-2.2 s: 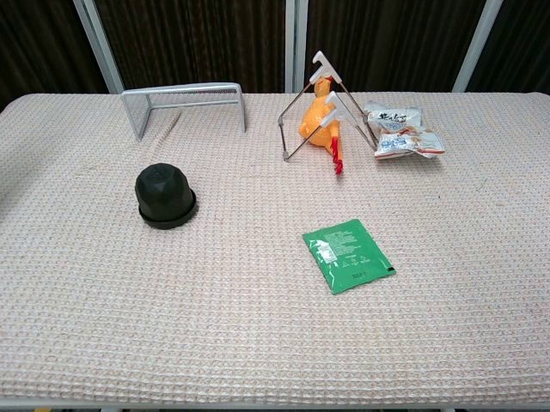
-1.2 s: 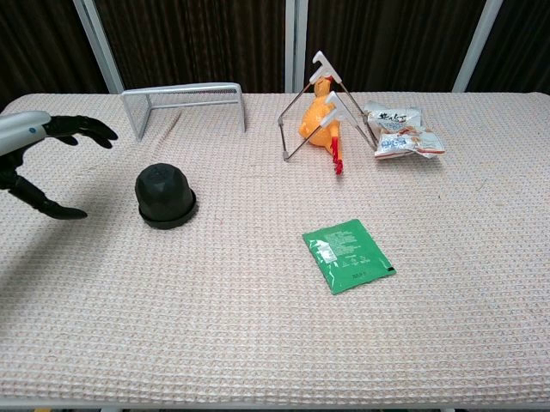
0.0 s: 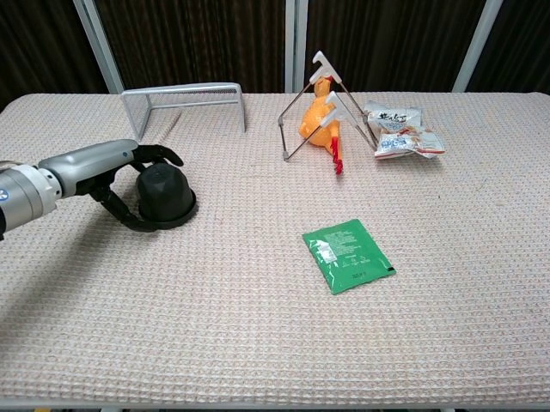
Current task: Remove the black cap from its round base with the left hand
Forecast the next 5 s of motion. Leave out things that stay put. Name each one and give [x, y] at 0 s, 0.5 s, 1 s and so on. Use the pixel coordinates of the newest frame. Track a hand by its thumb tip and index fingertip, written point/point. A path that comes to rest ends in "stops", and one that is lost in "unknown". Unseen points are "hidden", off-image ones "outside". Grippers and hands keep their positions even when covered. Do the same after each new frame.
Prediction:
black dome-shaped cap: [164, 192] [164, 192] [166, 188] [163, 168] [155, 112] [149, 62] [133, 77] [140, 136] [194, 135] [136, 109] [137, 100]
black round base with dice: [168, 207] [168, 207] [170, 203] [168, 183] [161, 128] [156, 79] [140, 94] [146, 153] [199, 154] [141, 127] [141, 117]
left robot hand: [155, 229]/[181, 164] [156, 231]/[183, 167] [164, 226]/[188, 167] [165, 204]/[184, 151] [157, 151]/[176, 93] [148, 104]/[172, 41] [131, 118]/[156, 56] [140, 175]/[159, 112] [189, 179]/[215, 105] [132, 148]/[155, 83] [133, 138]/[155, 74]

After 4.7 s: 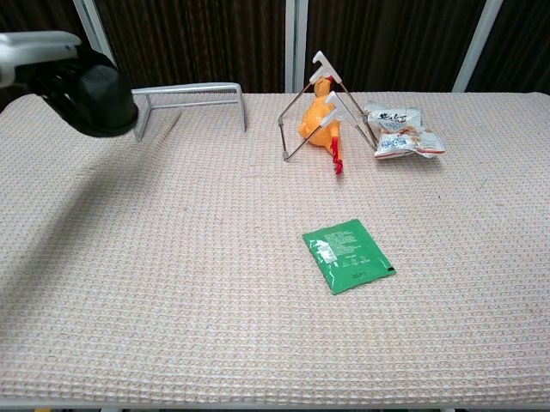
black dome-shaped cap: [101, 97] [160, 102] [144, 104] [153, 147] [158, 181] [161, 169] [159, 182] [160, 183] [160, 169] [133, 144] [102, 144]
black round base with dice: [107, 114] [165, 118] [149, 121] [157, 162] [162, 195] [165, 184] [163, 196] stops
left robot hand: [98, 133]/[118, 73] [156, 142]/[180, 75] [141, 143]/[163, 80] [153, 182]/[171, 123] [159, 215]/[174, 161] [161, 203]/[179, 148] [158, 212]/[182, 152] [159, 205]/[178, 150] [157, 187]/[175, 135] [130, 161]/[146, 110] [98, 160]/[113, 100]

